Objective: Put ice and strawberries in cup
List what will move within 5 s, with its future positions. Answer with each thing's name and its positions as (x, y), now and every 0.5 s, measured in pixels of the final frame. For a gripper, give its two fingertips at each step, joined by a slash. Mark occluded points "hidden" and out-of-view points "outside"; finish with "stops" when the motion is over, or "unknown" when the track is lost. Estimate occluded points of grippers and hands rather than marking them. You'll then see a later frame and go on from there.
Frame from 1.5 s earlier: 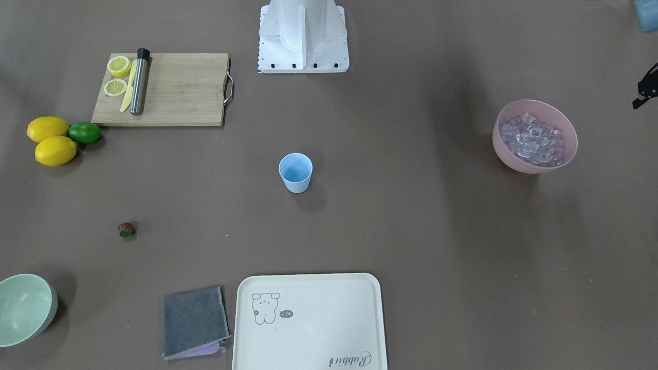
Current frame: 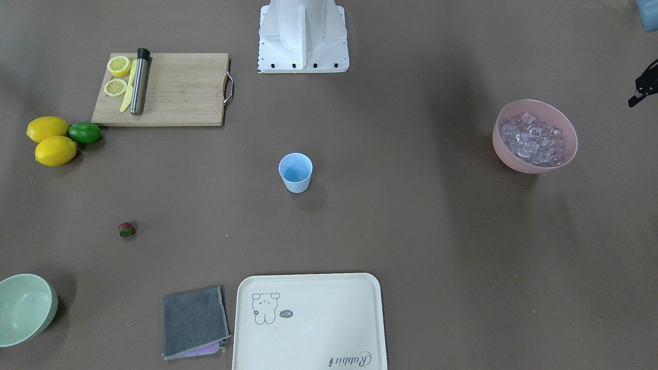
robot's left gripper: outside/(633, 105) outside/(639, 116) outside/(633, 123) (632, 142)/(591, 137) (573, 142)/(535, 133) (558, 140)/(523, 131) (559, 141)/(527, 130) (558, 144)/(526, 132) stops

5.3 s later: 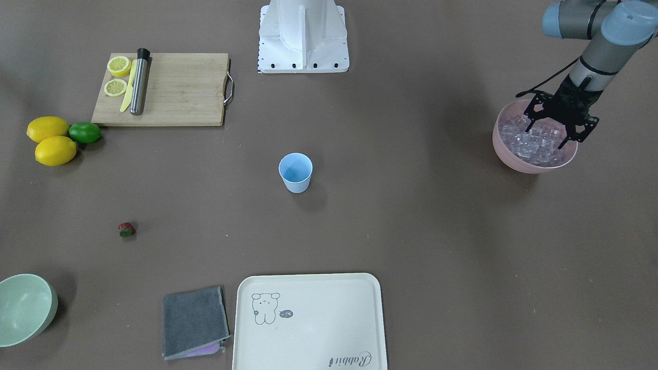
clear ice cube: (538, 141) (538, 141) (538, 141) (538, 141) (538, 141) (540, 140) (547, 140) (556, 146) (526, 151) (448, 156) (370, 160)
robot's left gripper: (559, 147)/(529, 131) (559, 148)/(530, 132) (558, 148)/(529, 132) (554, 148)/(527, 132) (546, 146)/(530, 137) (546, 143)/(531, 133) (558, 143)/(542, 132) (572, 149)/(554, 139) (554, 160)/(535, 150) (457, 167)/(439, 161) (371, 166)/(353, 162)

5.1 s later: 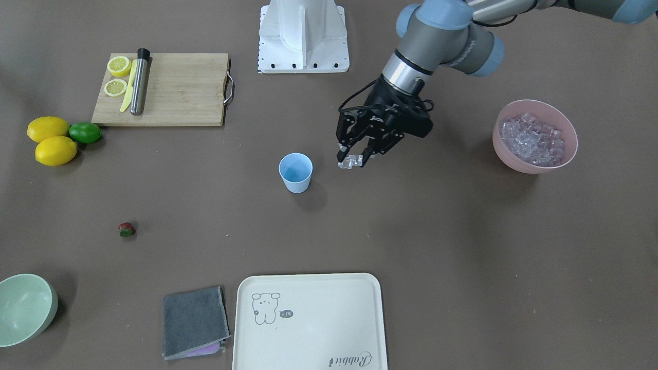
clear ice cube: (351, 161) (332, 162) (313, 162) (295, 163) (297, 167) (298, 171) stops
robot's left gripper: (354, 165)/(335, 161) (314, 164)/(295, 161) (299, 166)/(280, 163) (304, 166)/(285, 164) (305, 164)/(286, 161) (315, 156)/(279, 148) (353, 146)/(316, 137) (429, 143)/(392, 135) (521, 142)/(481, 133) (545, 148)/(508, 138) (539, 148)/(508, 136)

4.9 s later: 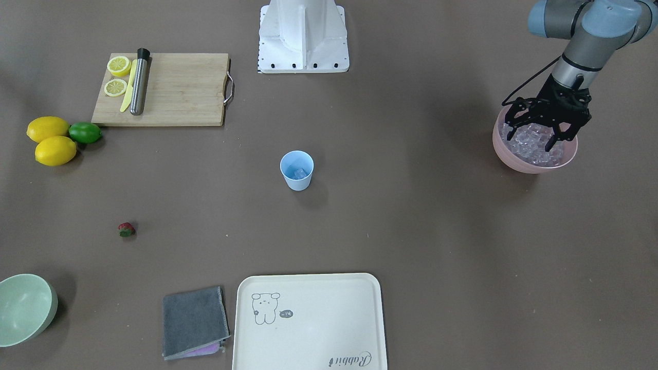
robot's left gripper: (543, 149)/(509, 138) (532, 148)/(512, 140) (536, 149)/(516, 141) (539, 157)/(518, 148) (537, 159)/(517, 150) (531, 157)/(522, 153) (529, 152)/(529, 152) (552, 155)/(529, 146) (561, 154)/(526, 141) (560, 151)/(525, 140) (553, 145)/(520, 136)

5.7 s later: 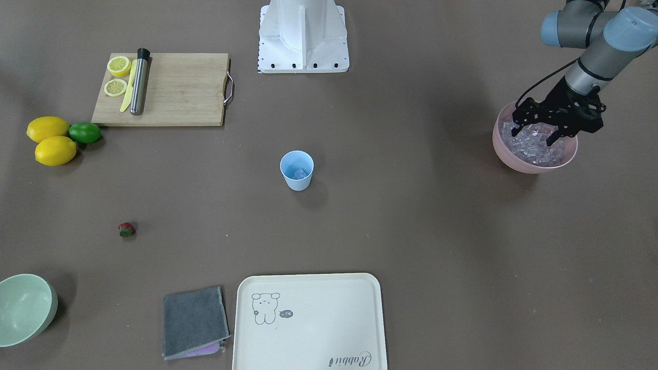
clear ice cube: (524, 145) (524, 145) (524, 145) (526, 144) (529, 142) (521, 144) (472, 148) (398, 153) (324, 157) (312, 162) (306, 167)
robot's left gripper: (546, 144)/(514, 135) (541, 148)/(511, 138) (529, 148)/(515, 143) (527, 145)/(519, 142) (530, 142)/(522, 138) (530, 142)/(521, 138) (468, 151)/(460, 147) (385, 151)/(377, 148) (324, 156)/(315, 154) (307, 169)/(298, 168) (301, 164)/(291, 163)

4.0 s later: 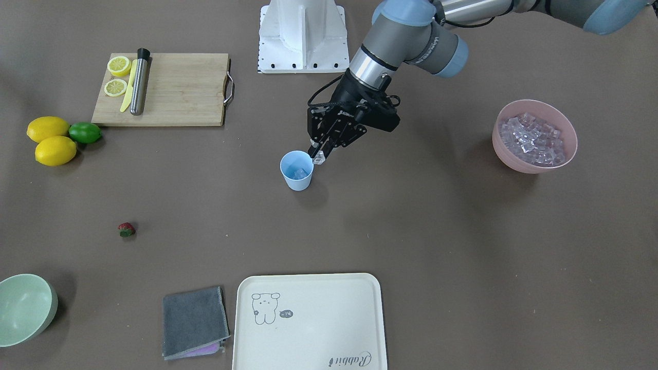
clear ice cube: (318, 157) (312, 162) (306, 168) (300, 173) stops
robot's left gripper: (321, 158)/(312, 156) (306, 168)/(297, 167) (301, 164)/(291, 163) (320, 158)/(288, 151) (377, 138)/(340, 130) (524, 126)/(480, 116) outside/(627, 110) outside/(650, 105) stops
robot's right gripper: outside outside outside outside outside outside outside outside (100, 208)/(56, 206) (132, 231)/(92, 229) (141, 228)/(107, 227)

